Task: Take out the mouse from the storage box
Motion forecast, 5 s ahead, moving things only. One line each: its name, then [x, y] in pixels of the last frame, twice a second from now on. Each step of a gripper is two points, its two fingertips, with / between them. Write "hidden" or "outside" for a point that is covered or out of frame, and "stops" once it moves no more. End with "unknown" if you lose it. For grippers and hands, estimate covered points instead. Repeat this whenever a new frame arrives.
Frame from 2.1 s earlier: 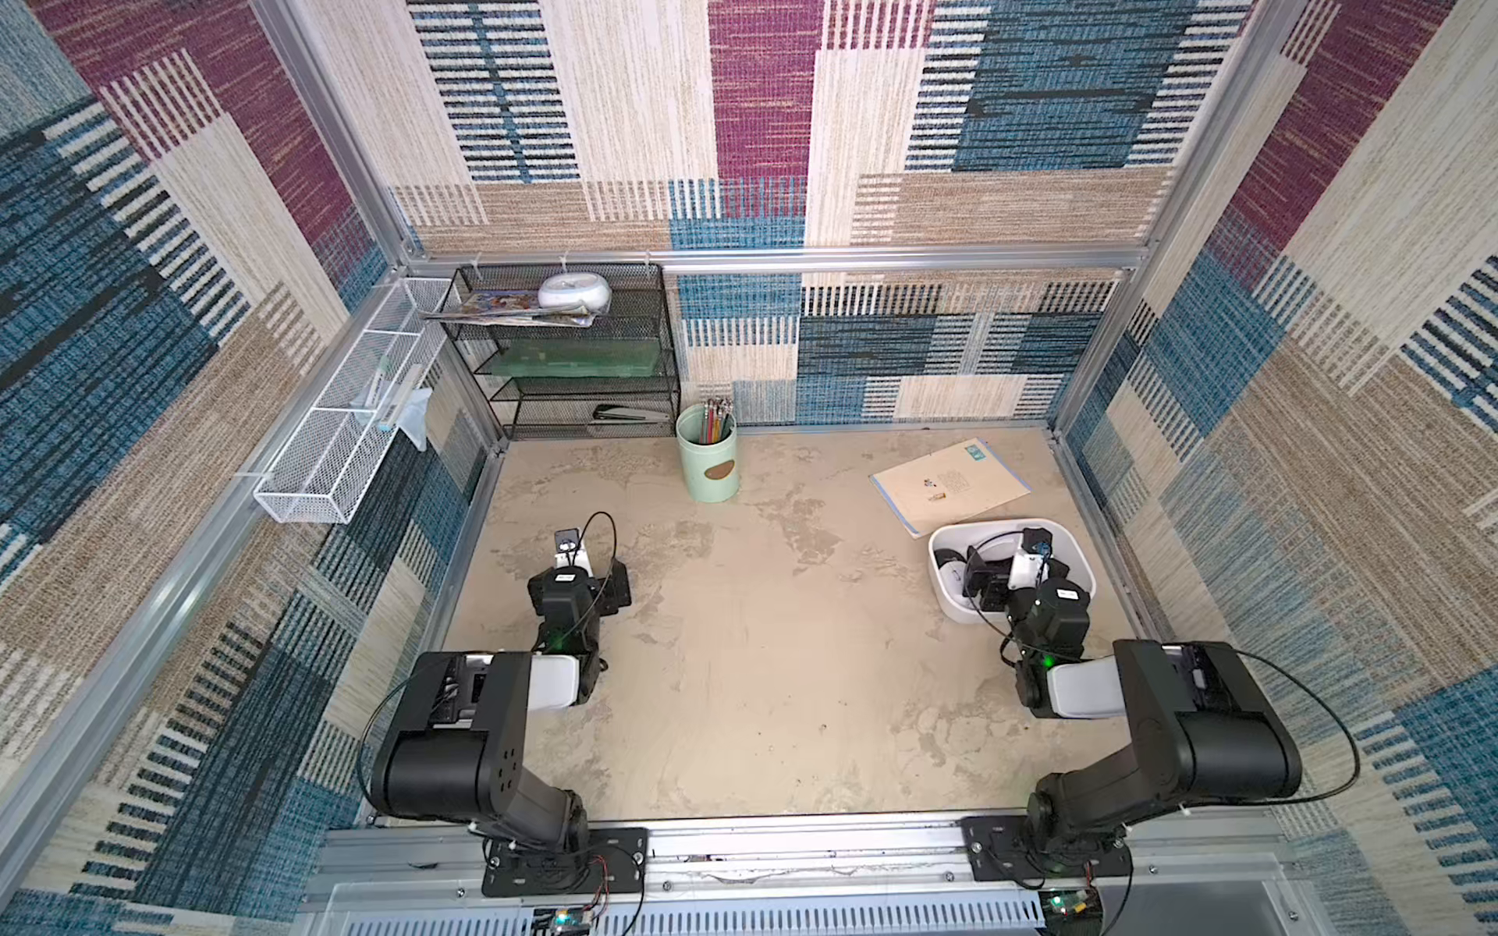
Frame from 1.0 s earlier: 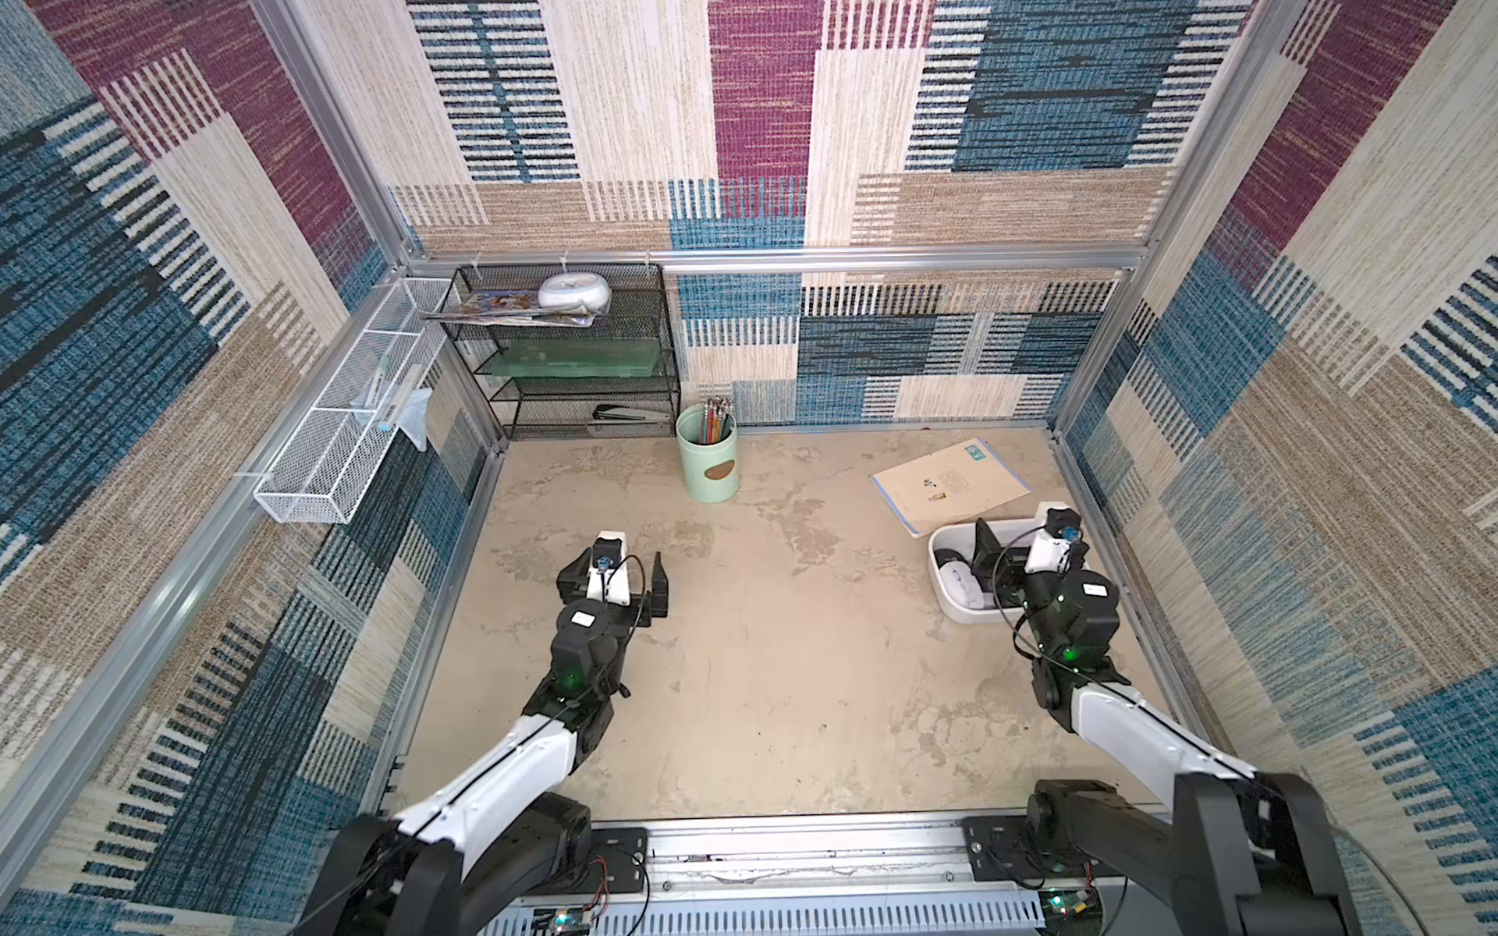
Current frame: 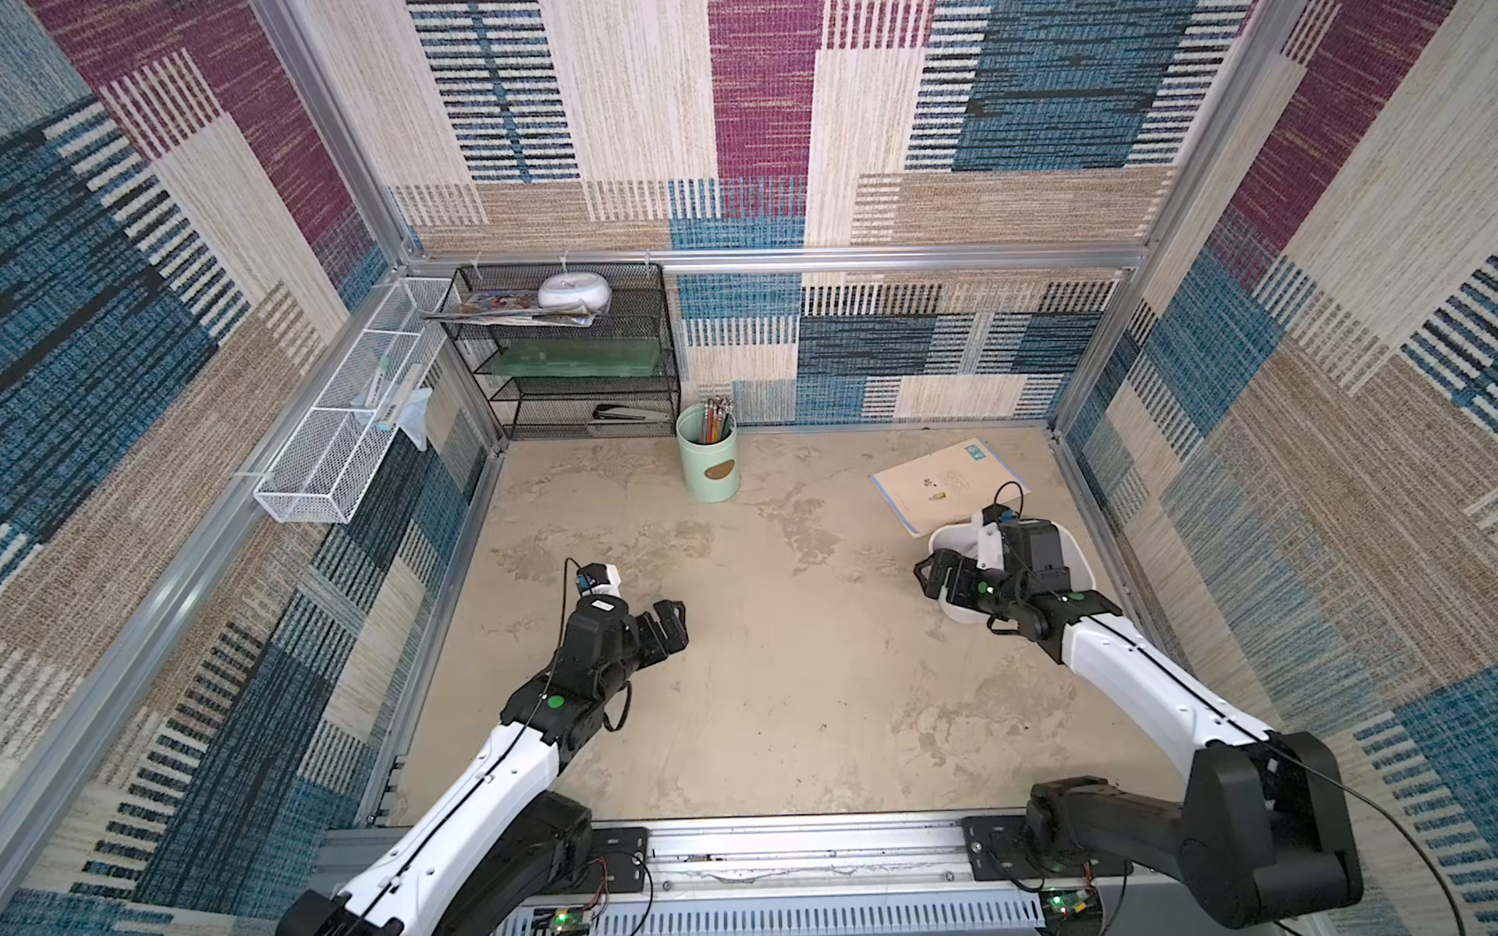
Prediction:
white storage box: [1011, 569] [1001, 573] [954, 593] [898, 615] [896, 613] [896, 613] [878, 611] [836, 609] [810, 611] [807, 609] [798, 601]
white mouse: hidden hidden hidden hidden hidden [892, 587] [875, 586] [836, 585] [808, 585] stops
white mouse with logo: hidden hidden hidden hidden [840, 620] [840, 620] [823, 620] [785, 622] [758, 627] [756, 625] [746, 614]
grey mouse: hidden hidden hidden hidden hidden hidden hidden [877, 608] [852, 608] [849, 607] [838, 602]
black mouse: hidden hidden hidden hidden [880, 618] [880, 618] [864, 616] [827, 614] [801, 615] [798, 614] [789, 606]
dark grey mouse: hidden [953, 564] hidden hidden [845, 599] [845, 599] [827, 598] [786, 599] [758, 604] [756, 601] [749, 590]
black mouse: hidden hidden hidden hidden [901, 641] [901, 641] [883, 638] [844, 634] [819, 634] [816, 633] [805, 629]
robot's left gripper: [629, 628]/[682, 607] [642, 642]/[696, 625] [643, 641]/[696, 623] [644, 632]/[698, 616] [756, 608]/[813, 612] [784, 588]/[839, 596] [759, 593]/[806, 595] [715, 603]/[758, 599] [690, 618]/[738, 611] [728, 616]/[764, 606] [728, 587]/[761, 570]
robot's right gripper: [916, 568]/[965, 582] [891, 586]/[939, 594] [830, 610]/[876, 610] [780, 614]/[827, 606] [878, 581]/[939, 587] [894, 594]/[954, 606] [896, 593]/[957, 604] [900, 592]/[961, 606] [883, 605]/[939, 619] [843, 610]/[890, 620] [823, 617]/[869, 624]

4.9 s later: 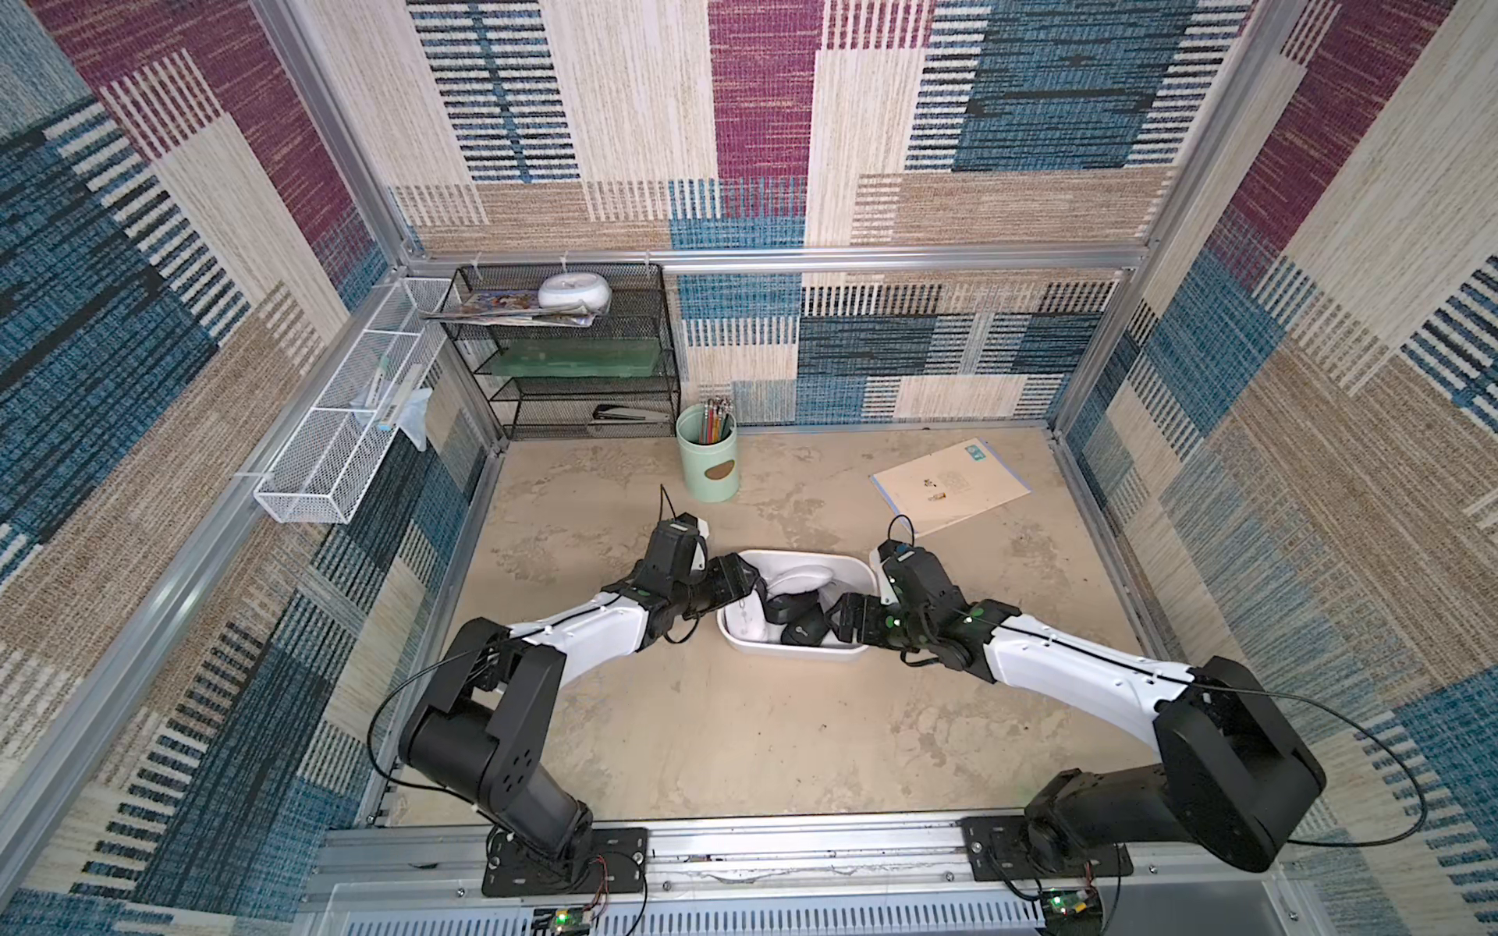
grey mouse: [838, 601] [838, 604] [838, 604] [843, 614] [845, 615] [845, 615] [845, 615] [845, 615] [842, 623] [838, 634] [838, 634]
robot's left gripper: [729, 590]/[761, 575] [678, 601]/[724, 583] [640, 631]/[694, 618] stops
robot's right gripper: [824, 617]/[869, 625] [838, 586]/[890, 575] [805, 602]/[841, 566] [791, 597]/[816, 560] [791, 592]/[808, 565] [797, 594]/[815, 567] [792, 590]/[813, 560] [799, 594]/[822, 561] [800, 597]/[815, 574] [806, 592]/[818, 575] [838, 569]/[857, 556]

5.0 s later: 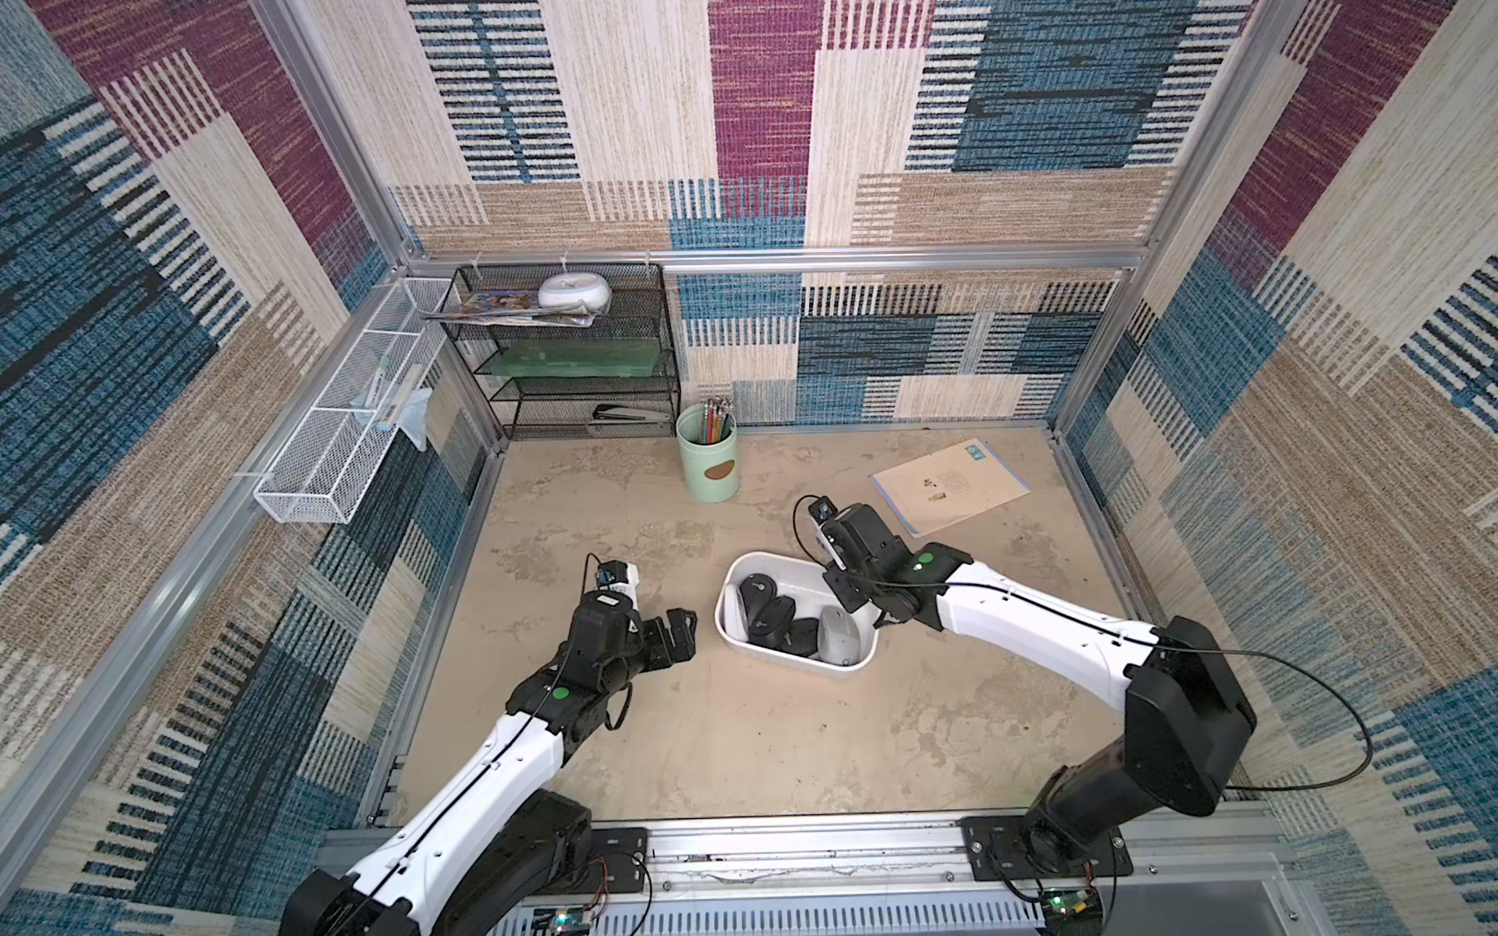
robot's left gripper: [639, 628]/[694, 617] [639, 627]/[694, 615] [639, 627]/[694, 615] [639, 628]/[694, 616] [647, 624]/[700, 612] [701, 611]/[749, 609] [724, 619]/[759, 620] [729, 615]/[760, 617] [733, 614]/[751, 615] [734, 590]/[753, 592] [677, 563]/[696, 565]
robot's right gripper: [838, 569]/[857, 556] [907, 592]/[929, 589] [919, 619]/[941, 618] [914, 625]/[948, 622] [894, 608]/[941, 607] stops

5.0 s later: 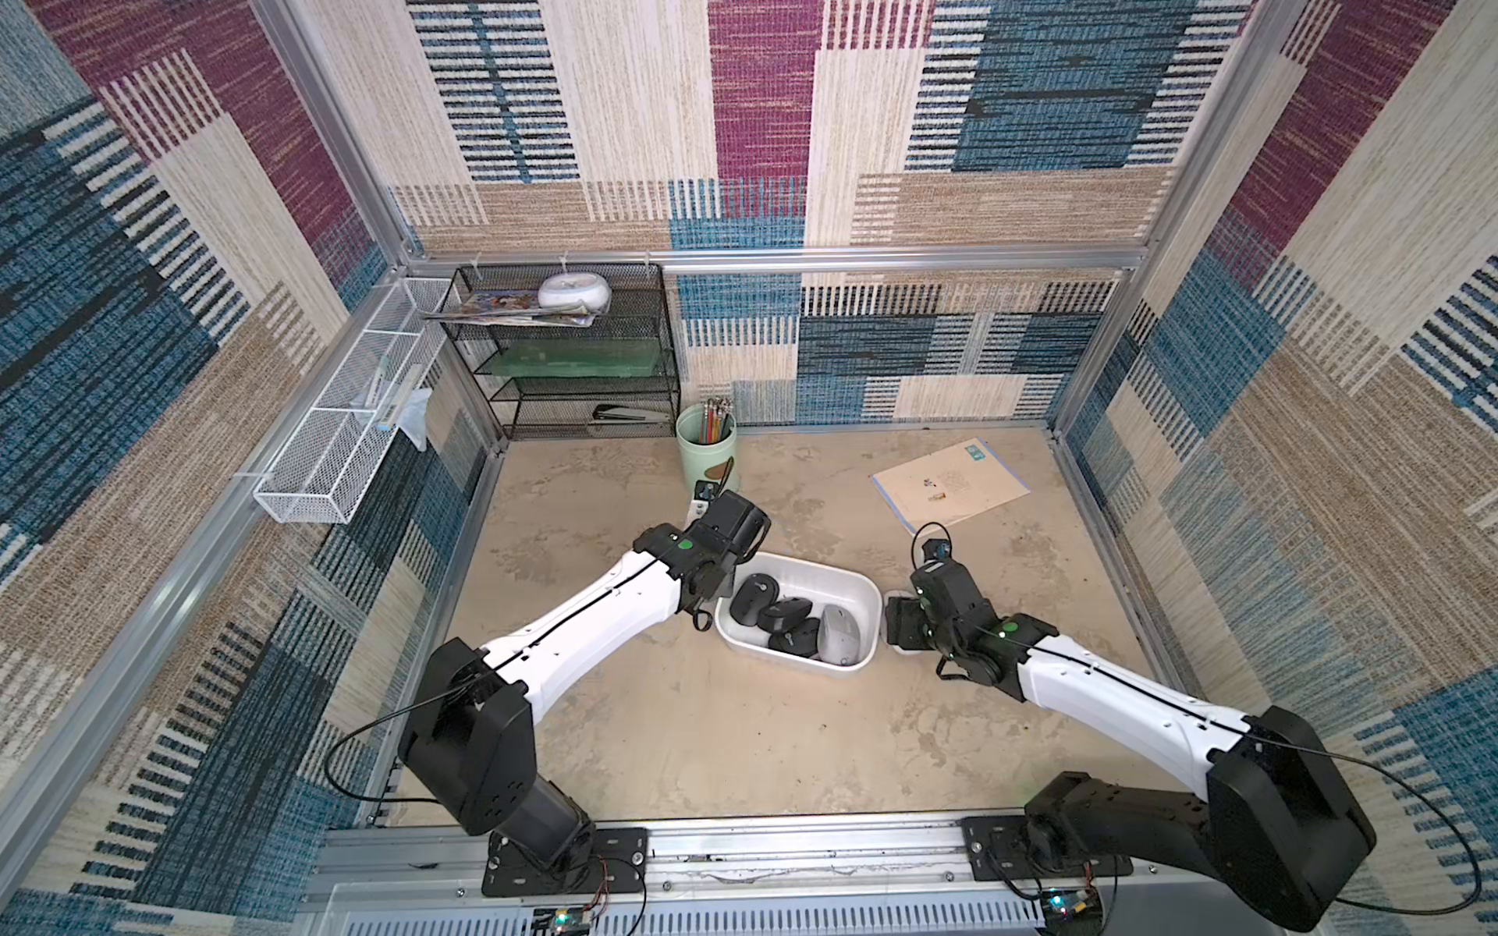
robot's left gripper: [681, 563]/[701, 566] [646, 575]/[664, 577] [648, 582]/[665, 586] [651, 581]/[688, 589] [676, 574]/[722, 580] [757, 578]/[800, 605] [775, 592]/[809, 629] [777, 599]/[799, 625] [774, 597]/[796, 618] [773, 602]/[785, 612] [752, 583]/[770, 594]

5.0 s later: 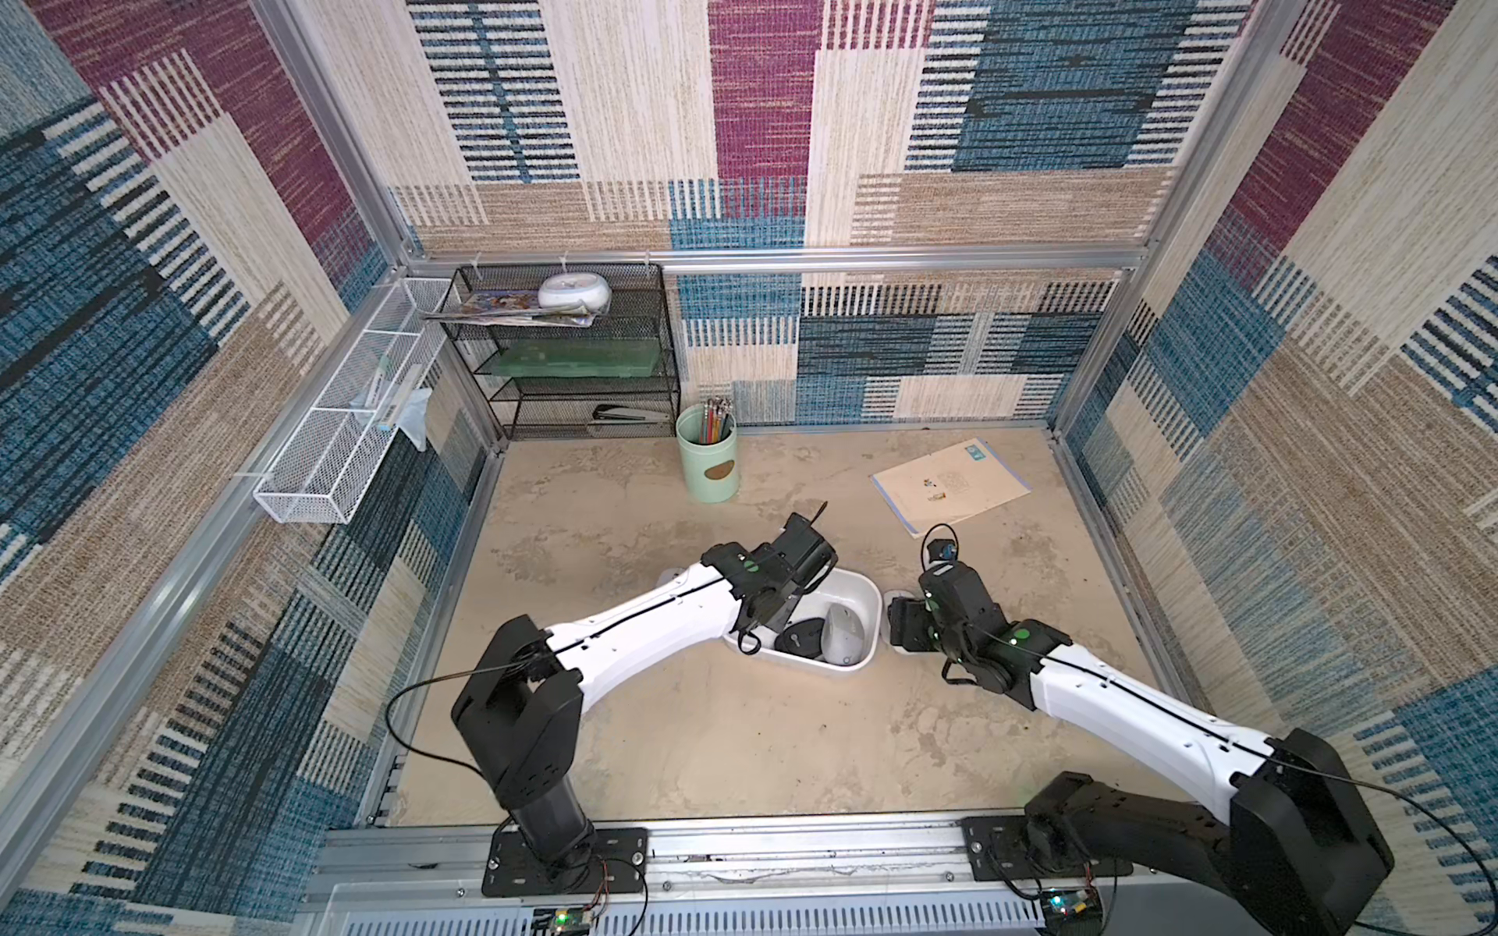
robot's left gripper: [749, 584]/[767, 595] [670, 645]/[690, 652] [662, 678]/[682, 684] [668, 682]/[697, 691] [682, 683]/[728, 698] [693, 657]/[753, 672] [768, 624]/[823, 635] [818, 637]/[860, 641] [826, 638]/[867, 639] [828, 639]/[866, 639] [839, 631]/[865, 631]

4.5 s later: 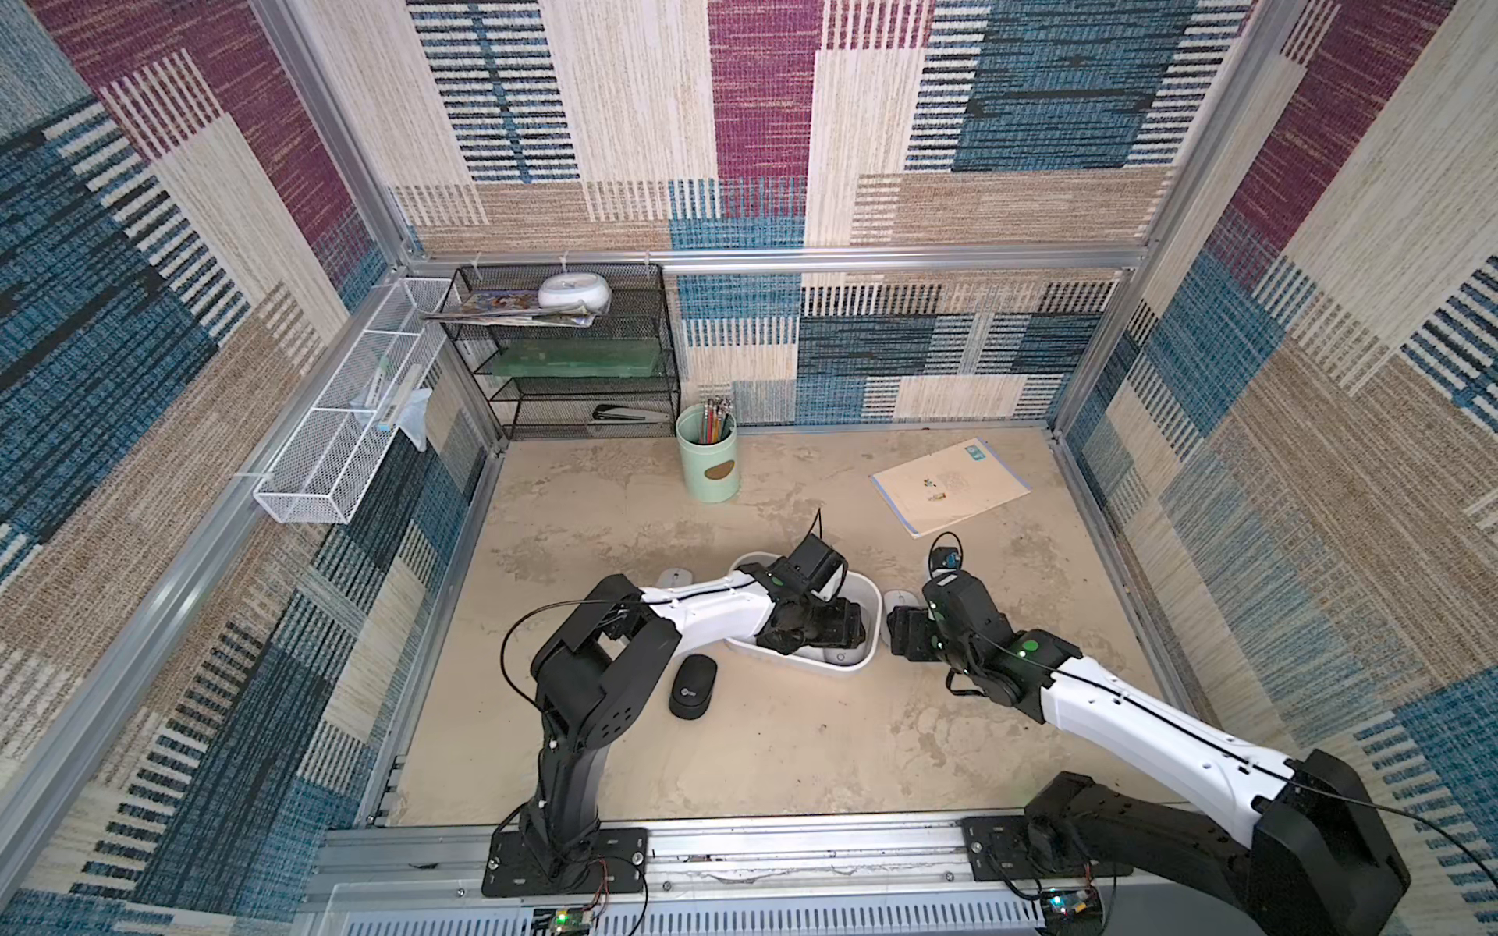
robot's left gripper: [828, 639]/[866, 639] [839, 631]/[865, 631] [839, 630]/[870, 629] [744, 614]/[784, 610] [675, 623]/[723, 619] [665, 621]/[717, 619] [661, 620]/[715, 617] [661, 619]/[715, 617] [660, 620]/[715, 618] [657, 622]/[712, 619] [636, 619]/[694, 614]
robot's right gripper: [889, 619]/[936, 619] [888, 617]/[935, 618] [889, 618]/[936, 618] [844, 609]/[889, 607] [828, 621]/[874, 623] [822, 629]/[865, 631] [812, 617]/[861, 618] [807, 613]/[858, 620] [819, 616]/[854, 621] [819, 603]/[858, 608] [783, 630]/[822, 619]

